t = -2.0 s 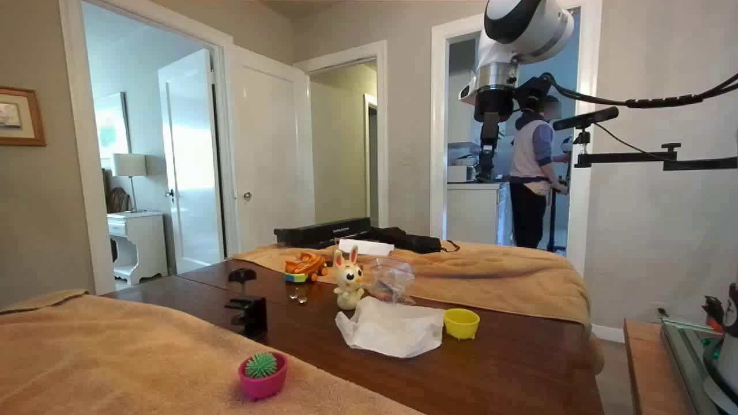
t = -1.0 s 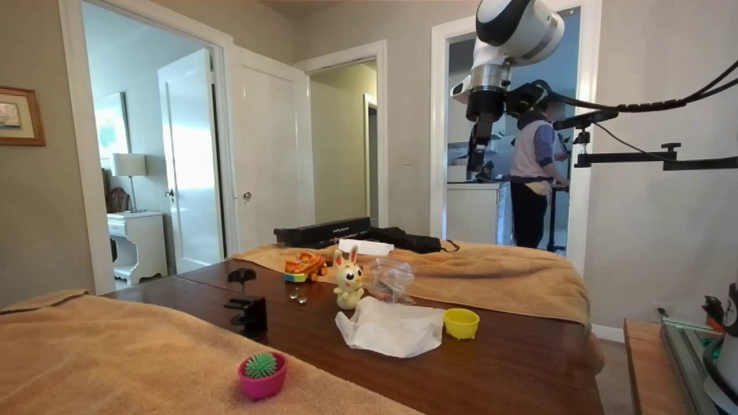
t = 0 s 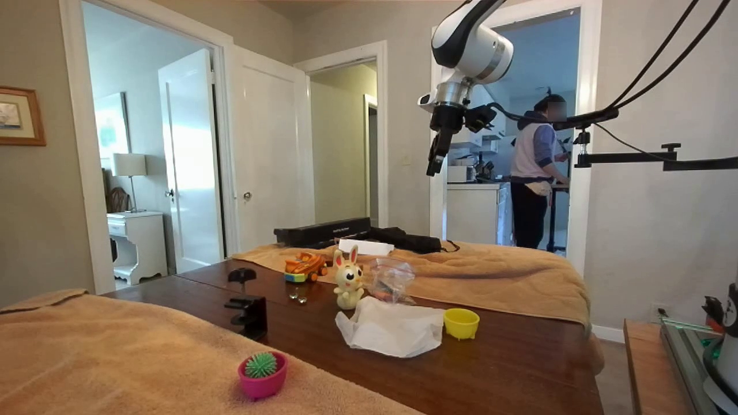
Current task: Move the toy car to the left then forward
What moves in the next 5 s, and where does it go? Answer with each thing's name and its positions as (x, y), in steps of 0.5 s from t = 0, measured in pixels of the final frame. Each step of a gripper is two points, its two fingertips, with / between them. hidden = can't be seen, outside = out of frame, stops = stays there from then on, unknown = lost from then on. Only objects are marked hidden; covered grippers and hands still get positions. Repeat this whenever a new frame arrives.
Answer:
gripper: (431, 176)/(436, 173) (398, 184)/(408, 183) (362, 203)/(379, 203) (348, 203)/(369, 204) (349, 202)/(370, 203) (332, 214)/(355, 217) (315, 230)/(339, 235) (309, 237)/(334, 243) (304, 244)/(329, 250) (302, 248)/(327, 255) (301, 252)/(325, 259)

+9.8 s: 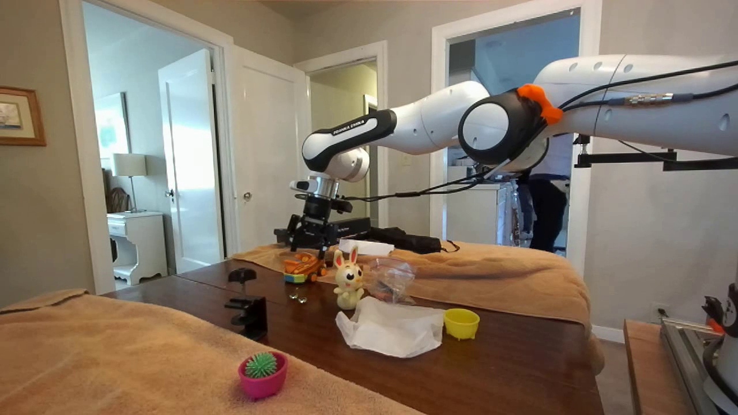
orange toy car: (304, 269) (301, 267) (297, 265) (293, 263) (277, 249) (265, 237) (269, 237) (275, 255) (278, 271) stops
gripper: (296, 252)/(321, 259) (297, 257)/(322, 263) (299, 261)/(321, 267) (288, 254)/(307, 262) (267, 242)/(278, 252) (267, 226)/(271, 235) (272, 228)/(273, 236) (278, 245)/(278, 254) (280, 257)/(280, 267) (272, 253)/(273, 265) (275, 239)/(284, 246)

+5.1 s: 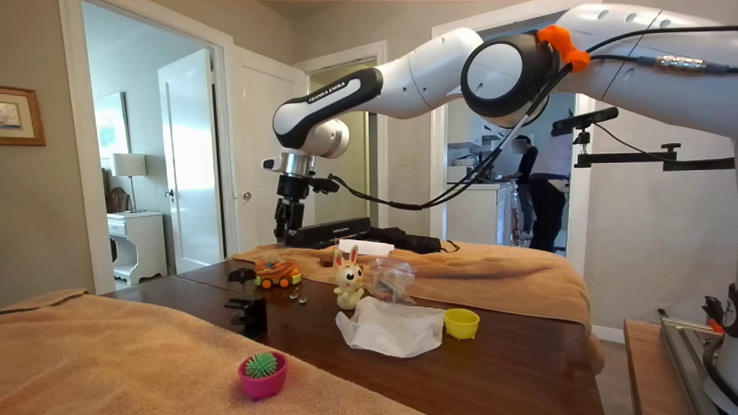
gripper: (281, 238)/(290, 244) (289, 244)/(298, 252) (275, 248)/(282, 260) (275, 253)/(277, 267) (279, 256)/(278, 269) (278, 256)/(277, 269) (278, 257)/(277, 270) (279, 258)/(277, 269) (280, 257)/(269, 269) stops

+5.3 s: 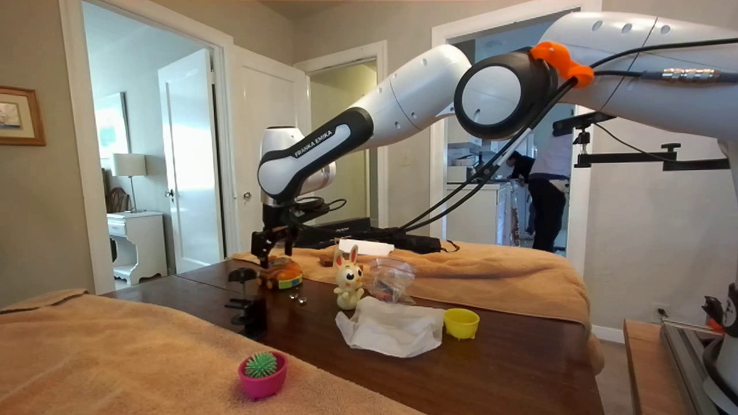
gripper: (288, 254)/(266, 266) (288, 246)/(263, 257) (300, 248)/(275, 258) (296, 254)/(270, 263) (296, 258)/(270, 267) (292, 264)/(267, 273) (290, 267)/(269, 275) (289, 267)/(269, 275) (289, 267)/(269, 276) (290, 267)/(270, 276) (295, 268)/(275, 278)

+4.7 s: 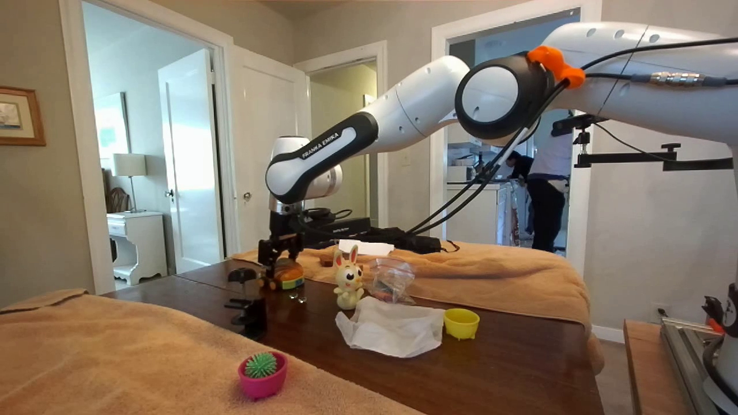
orange toy car: (283, 274) (289, 277) (296, 279) (304, 281) (309, 283) stops
gripper: (291, 268)/(271, 277) (297, 269)/(278, 278) (304, 270)/(284, 280) (313, 272)/(293, 283) (320, 274)/(300, 285) (319, 274)/(299, 285) (323, 274)/(301, 287) (325, 275)/(302, 289) (321, 265)/(298, 280) (309, 228)/(284, 238) (319, 204)/(292, 207)

